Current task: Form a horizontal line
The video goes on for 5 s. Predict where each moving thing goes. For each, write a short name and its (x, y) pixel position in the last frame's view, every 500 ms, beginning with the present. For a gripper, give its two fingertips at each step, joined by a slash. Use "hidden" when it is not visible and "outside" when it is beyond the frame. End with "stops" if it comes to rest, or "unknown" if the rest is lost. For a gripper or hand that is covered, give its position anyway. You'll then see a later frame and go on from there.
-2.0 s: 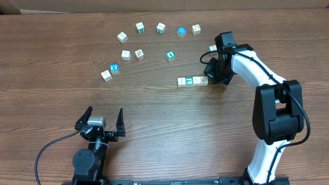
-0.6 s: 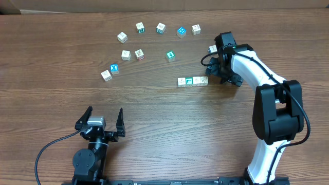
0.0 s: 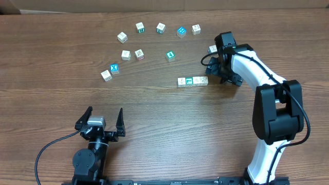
robot's right gripper: (213, 72)/(235, 80) (213, 72)/(235, 80) (213, 72)/(235, 80) (213, 72)/(235, 80) (213, 72)/(235, 80) (213, 72)/(235, 80) (213, 72)/(235, 80) (214, 72)/(235, 80) (222, 47)/(246, 59) (232, 37)/(257, 51) (240, 34)/(266, 49)

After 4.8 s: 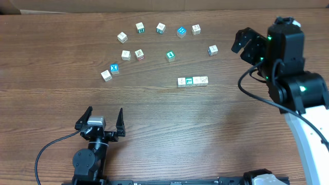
robot's right gripper: (240, 34)/(266, 49) (240, 34)/(266, 49) (243, 33)/(270, 49) (237, 50)/(263, 63) (234, 75)/(259, 88) (233, 79)/(258, 91) (233, 78)/(258, 90) (232, 87)/(256, 99) (231, 95)/(255, 106) (231, 93)/(255, 104) (218, 91)/(242, 94)

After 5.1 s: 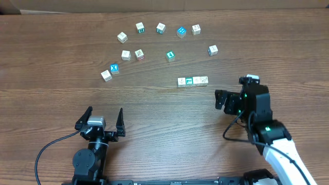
robot's right gripper: (218, 93)/(242, 95) (219, 97)/(242, 98) (218, 99)/(242, 100) (216, 102)/(238, 99) (216, 103)/(238, 100) (217, 102)/(239, 98) (218, 104)/(240, 100) (220, 109)/(243, 105) (221, 109)/(245, 106) (222, 108)/(247, 104) (223, 108)/(249, 102)

